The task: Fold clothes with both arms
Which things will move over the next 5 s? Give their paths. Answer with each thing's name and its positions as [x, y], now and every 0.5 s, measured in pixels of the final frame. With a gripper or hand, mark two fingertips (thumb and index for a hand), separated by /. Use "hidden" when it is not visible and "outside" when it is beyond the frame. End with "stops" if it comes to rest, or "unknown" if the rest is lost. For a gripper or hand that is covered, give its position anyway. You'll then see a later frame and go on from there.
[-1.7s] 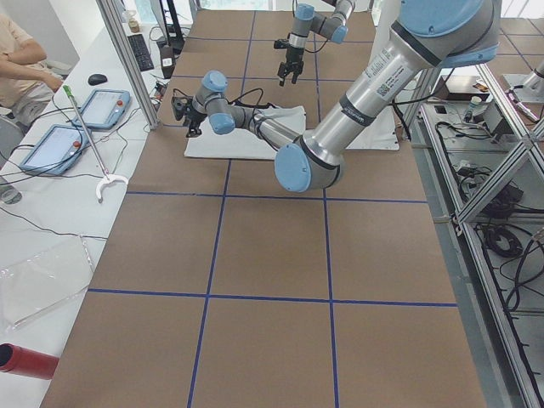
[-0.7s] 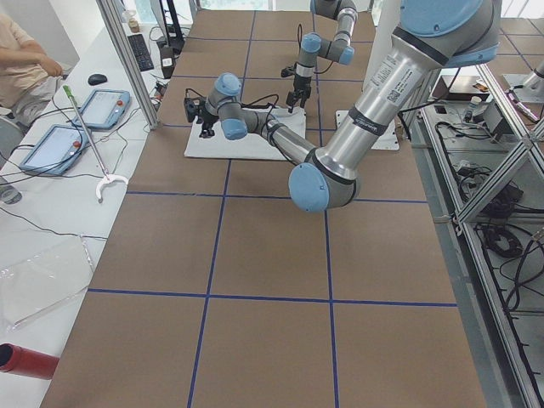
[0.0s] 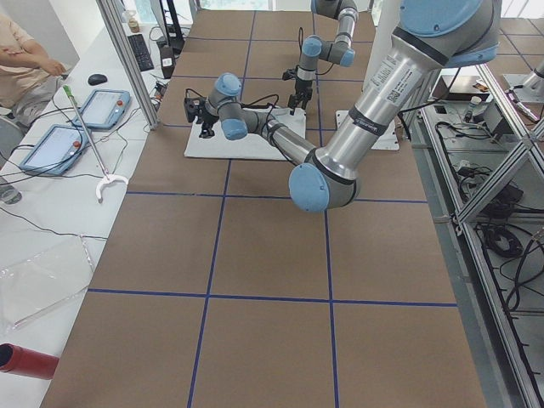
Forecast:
human hand on the left: [62, 65]/[66, 71] [62, 58]/[66, 63] [61, 51]/[66, 55] [51, 41]/[56, 45] [44, 33]/[49, 37] [52, 43]/[57, 48] [53, 44]/[59, 47] [51, 40]/[58, 44] [49, 32]/[56, 35] [48, 28]/[54, 31] [51, 52]/[56, 55]
robot's left gripper: [201, 137]/[198, 125] [201, 137]/[198, 125] [201, 137]/[198, 125] [203, 138]/[200, 126] [216, 136]/[213, 123] [251, 129]/[247, 117] [259, 129]/[254, 116] stops

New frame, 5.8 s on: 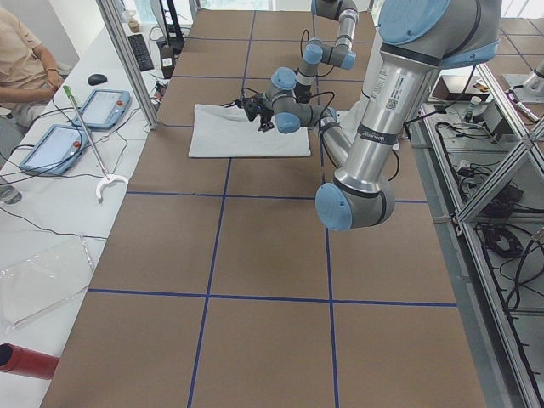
white shirt with black trim: [251, 131] [252, 130] [252, 130] [255, 129] [256, 128] [256, 128] [256, 128] [259, 127] [262, 126] [258, 126] [251, 126]
robot's left gripper: [259, 130]/[254, 118] [259, 130]/[254, 118] [263, 131]/[257, 118] [291, 141]/[285, 130] [313, 155]/[305, 145] [316, 158]/[308, 148] [313, 154]/[312, 153] [318, 134]/[318, 133] [314, 115]/[314, 114] [279, 110]/[279, 109] [253, 118]/[253, 118]
robot's right gripper: [289, 116]/[300, 112] [291, 114]/[295, 113] [293, 111]/[295, 110] [298, 109]/[299, 109] [299, 109]/[300, 108] [299, 109]/[300, 108] [299, 109]/[300, 108] [307, 103]/[309, 103] [307, 92]/[308, 92] [280, 89]/[281, 88] [257, 94]/[259, 94]

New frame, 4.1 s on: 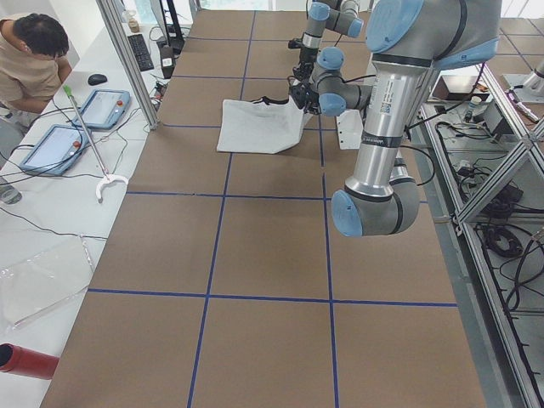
white shirt with black trim: [263, 126] [256, 126] [249, 126] stops
robot's left gripper: [306, 112]/[306, 112] [271, 111]/[271, 111] [248, 121]/[248, 121] [227, 129]/[226, 129] [199, 143]/[198, 132] [193, 151]/[196, 140] [183, 178]/[192, 166] [171, 215]/[183, 201] [171, 236]/[186, 218] [185, 246]/[202, 222] [189, 271]/[206, 244]
robot's right gripper: [300, 90]/[301, 89] [273, 90]/[275, 90] [252, 97]/[254, 96] [237, 100]/[239, 99] [210, 87]/[222, 82] [210, 72]/[219, 66] [218, 39]/[222, 32] [232, 20]/[234, 13] [249, 20]/[251, 13] [265, 19]/[266, 13] [268, 17]/[270, 11]

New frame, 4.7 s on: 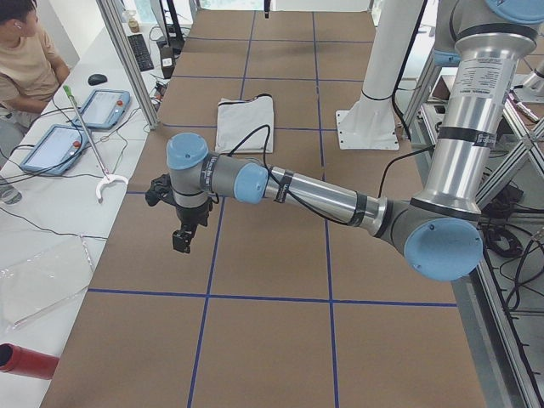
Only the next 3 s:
robot's left gripper: [186, 251]/[203, 226] [191, 278]/[208, 251] [191, 279]/[205, 251] [191, 282]/[205, 254] [194, 277]/[208, 248] stops

